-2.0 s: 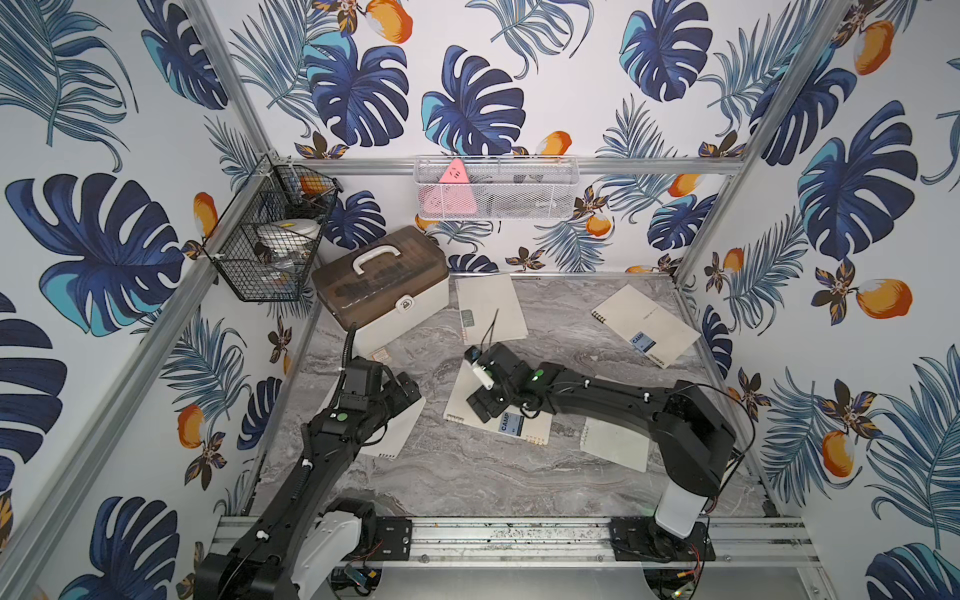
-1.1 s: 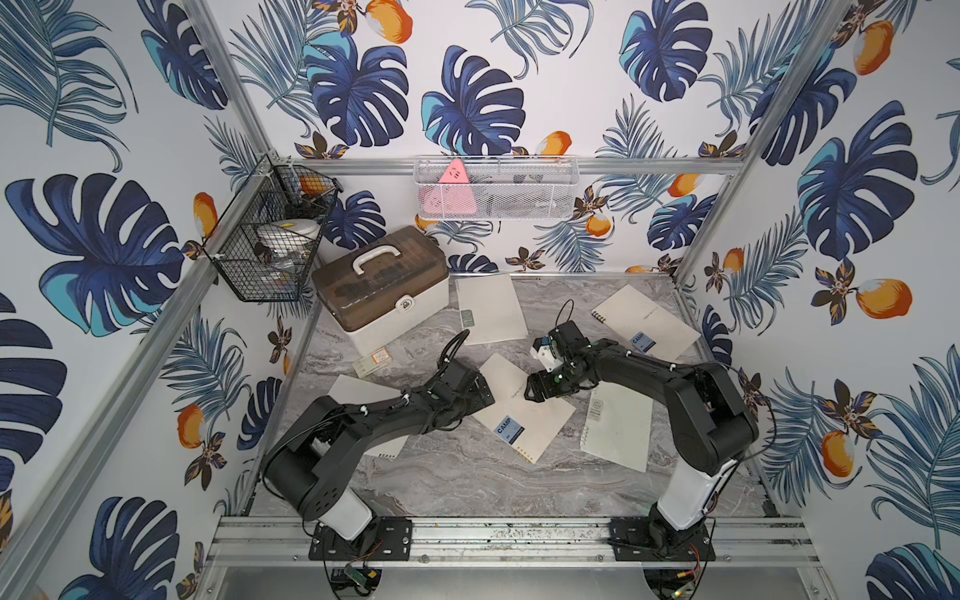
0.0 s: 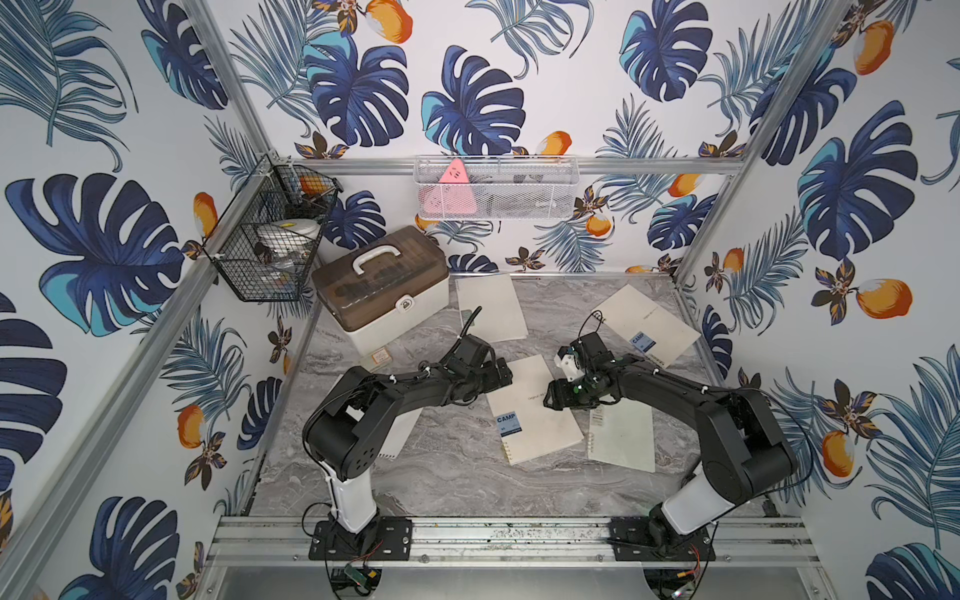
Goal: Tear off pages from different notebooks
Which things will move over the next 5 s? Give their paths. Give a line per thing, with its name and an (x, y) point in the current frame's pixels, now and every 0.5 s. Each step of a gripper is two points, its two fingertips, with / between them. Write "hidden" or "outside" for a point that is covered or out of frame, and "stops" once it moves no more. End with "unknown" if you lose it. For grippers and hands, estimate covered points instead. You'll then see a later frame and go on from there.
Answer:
cream spiral notebook with blue label: (533, 409) (522, 409) (521, 406) (510, 412) (499, 413) (490, 414) stops
robot's left gripper: (482, 388)/(512, 376) (477, 386)/(505, 372) (454, 386)/(478, 367) (437, 378)/(452, 353) (428, 379)/(442, 353) (431, 379)/(444, 353) stops
robot's right gripper: (544, 404)/(565, 403) (531, 392)/(546, 394) (490, 386)/(502, 385) (443, 410)/(464, 392) (498, 370)/(526, 361) (537, 387)/(563, 387) (501, 465)/(510, 432) (487, 481)/(487, 446) (486, 468)/(488, 437) stops

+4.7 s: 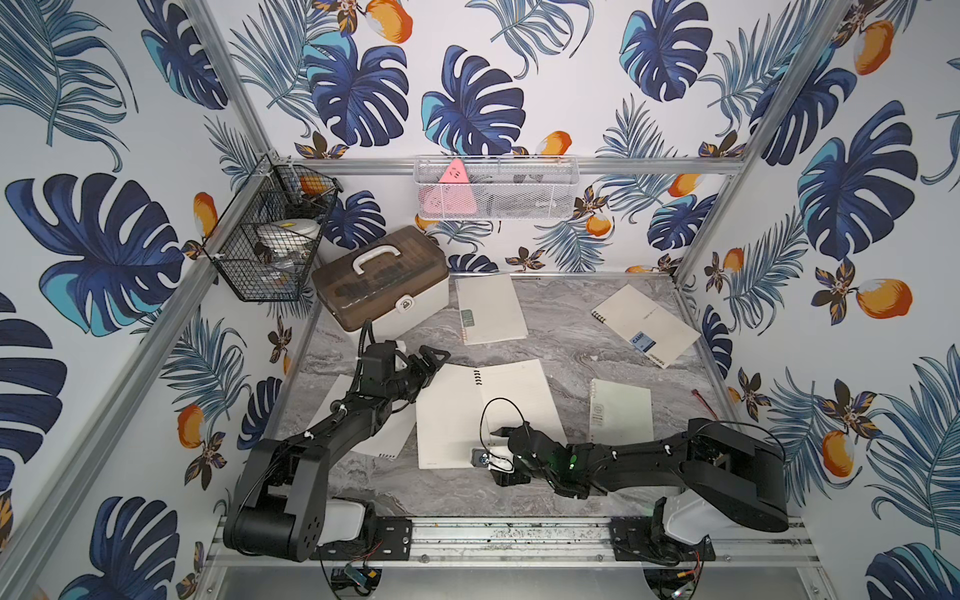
robot's right gripper: (490, 465)/(493, 434) (489, 461)/(492, 432) (487, 464)/(491, 435) (488, 459)/(492, 432) (487, 453)/(492, 429) (492, 456)/(496, 431) (490, 454)/(494, 431) (474, 454)/(479, 432) (478, 445)/(485, 424) (480, 447)/(488, 425) (485, 453)/(492, 429)

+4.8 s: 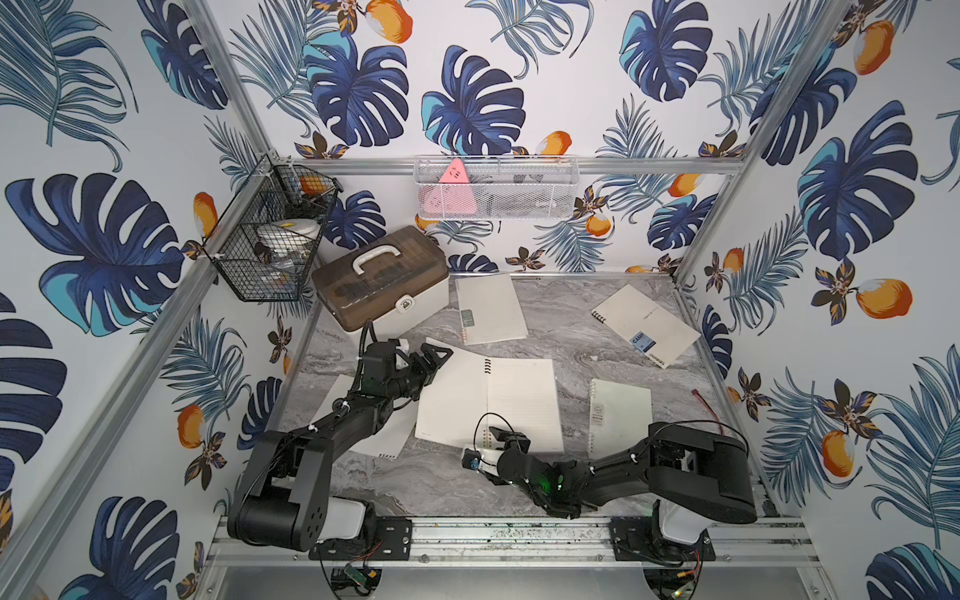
robot's right gripper: (485, 451)/(492, 428) (483, 451)/(490, 428) (485, 456)/(492, 433) (484, 453)/(491, 431) (485, 450)/(492, 430) (485, 448)/(492, 428) (486, 448)/(493, 428) (487, 447)/(494, 427) (485, 445)/(493, 426) (480, 442)/(486, 424) (474, 434)/(477, 427)

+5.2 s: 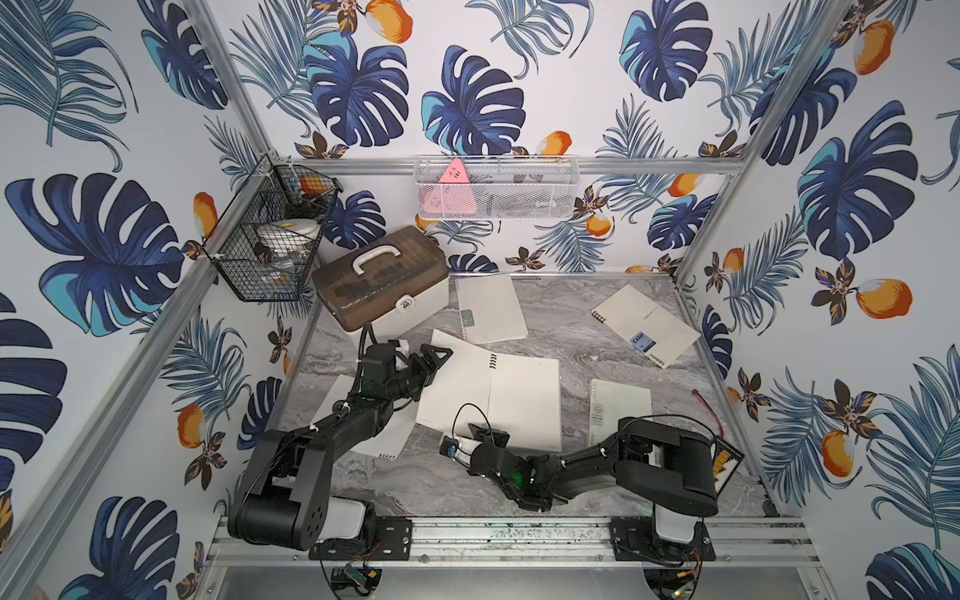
cream spiral notebook with blue label: (490, 394) (491, 394) (494, 392) (501, 389) (510, 388) (515, 388) stops
blank cream notebook page: (525, 400) (526, 400) (526, 398) (511, 393) (491, 389) (496, 389) (501, 388) (510, 378) (506, 385) (512, 386) (529, 385)
robot's left gripper: (441, 377)/(452, 352) (441, 376)/(452, 351) (442, 375)/(452, 349) (444, 370)/(451, 348) (445, 366)/(450, 349) (451, 369)/(455, 359) (467, 361)/(469, 358) (471, 375)/(479, 367) (479, 363)/(480, 363) stops
robot's right gripper: (467, 436)/(471, 425) (467, 429)/(472, 421) (479, 418)/(479, 418) (499, 410)/(500, 409) (510, 415)/(511, 414) (519, 414)/(520, 414) (523, 412)/(524, 412) (534, 413)/(534, 413) (512, 402)/(522, 400) (491, 388)/(508, 382) (509, 382)/(512, 380)

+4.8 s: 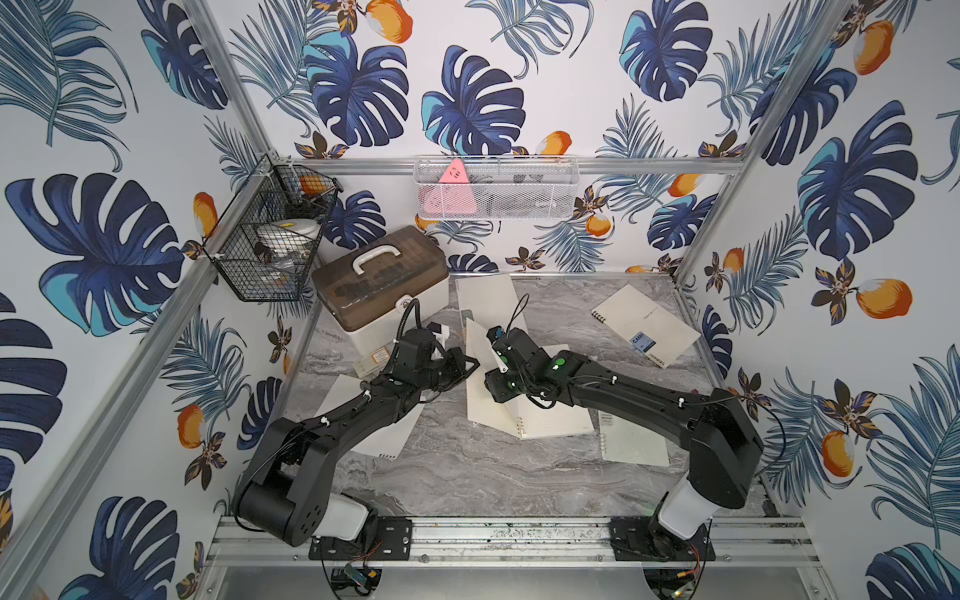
cream spiral notebook with blue label: (523, 385) (519, 384) (518, 385) (518, 385) (513, 382) (512, 386) (511, 388) (511, 389) (504, 391) (498, 393) (483, 388)
blank cream notebook page: (521, 385) (543, 384) (540, 384) (540, 384) (538, 384) (538, 388) (538, 389) (534, 396) (518, 410) (502, 424) (510, 442)
robot's left gripper: (479, 364)/(480, 363) (475, 363)/(476, 363) (474, 364)/(475, 363) (474, 364)/(475, 363) (464, 362)/(465, 361) (463, 366)/(464, 365) (462, 367)/(463, 366) (462, 367)/(462, 366) (461, 373)/(461, 372) (444, 376)/(445, 375) (428, 378)/(429, 377)
robot's right gripper: (487, 383)/(504, 376) (541, 397)/(554, 395) (533, 362)/(543, 367) (527, 348)/(532, 349) (531, 341)/(531, 340) (518, 347)/(519, 347) (534, 353)/(545, 355) (545, 350)/(546, 350) (510, 378)/(511, 378) (480, 449)/(481, 448) (509, 456)/(509, 455)

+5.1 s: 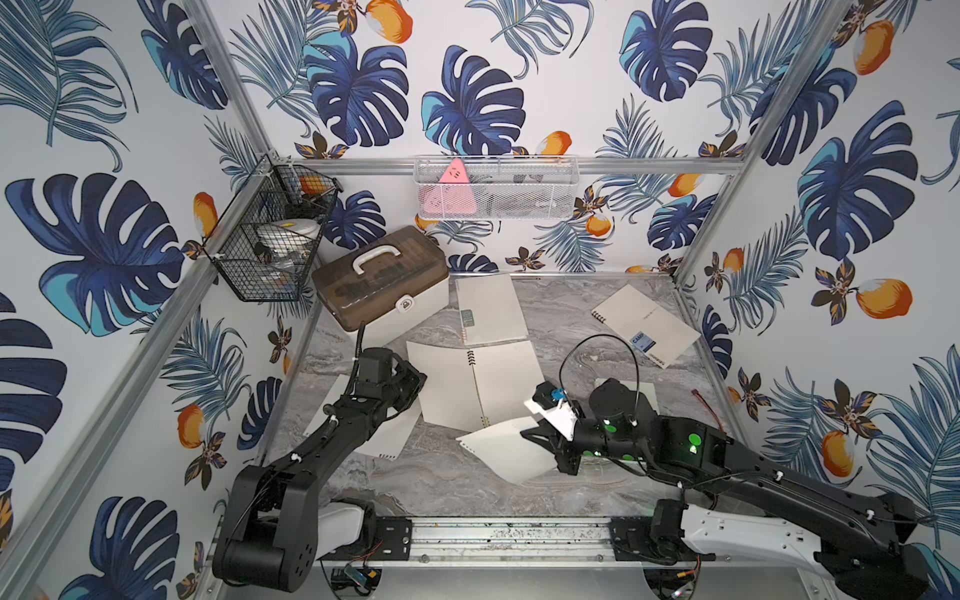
cream spiral notebook with blue label: (478, 387) (499, 386) stops
blank cream notebook page: (511, 447) (574, 401) (584, 360) (521, 361) (526, 360) (504, 361) (446, 359) (380, 411) (381, 423) stops
robot's left gripper: (425, 377)/(425, 376) (482, 359)/(493, 351) (467, 344)/(497, 337) (482, 360)/(501, 373) (477, 348)/(496, 361) (495, 353)/(496, 354) (423, 351)/(424, 351) (341, 423)/(360, 400) (320, 410)/(343, 373) (428, 369)/(453, 349) (537, 407)/(571, 408)
robot's right gripper: (522, 431)/(523, 430) (589, 358)/(589, 358) (563, 343)/(564, 343) (535, 333)/(535, 333) (541, 335)/(541, 335) (539, 329)/(539, 329) (559, 344)/(578, 346) (620, 372)/(656, 389) (634, 388)/(666, 411) (621, 393)/(651, 417) (628, 388)/(656, 415)

